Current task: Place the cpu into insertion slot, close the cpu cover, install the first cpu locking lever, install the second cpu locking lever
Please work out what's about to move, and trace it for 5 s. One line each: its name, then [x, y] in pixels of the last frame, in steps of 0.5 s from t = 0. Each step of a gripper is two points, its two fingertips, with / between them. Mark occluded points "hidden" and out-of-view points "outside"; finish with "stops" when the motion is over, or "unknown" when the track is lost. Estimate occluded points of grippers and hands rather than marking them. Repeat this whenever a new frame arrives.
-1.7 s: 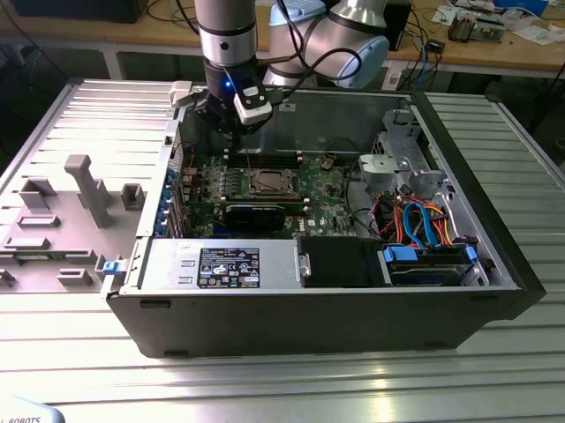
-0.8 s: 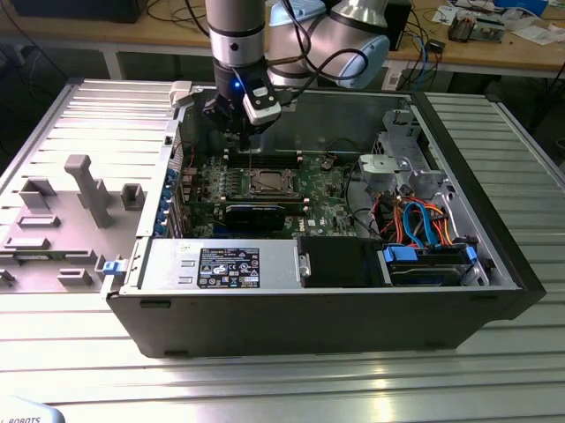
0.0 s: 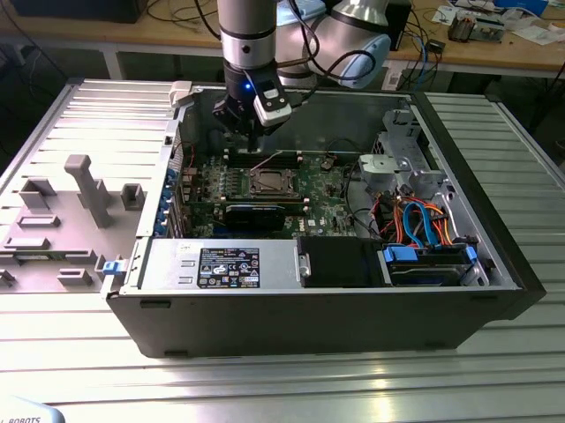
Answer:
gripper: [254, 149]/[254, 149] [263, 151]/[263, 151] [266, 154]/[266, 154] [266, 154]/[266, 154] [268, 155]/[268, 155] [270, 155]/[270, 155] [271, 155]/[271, 155] [271, 157]/[271, 157] [272, 156]/[272, 156] [275, 157]/[275, 157] [276, 159]/[276, 159]

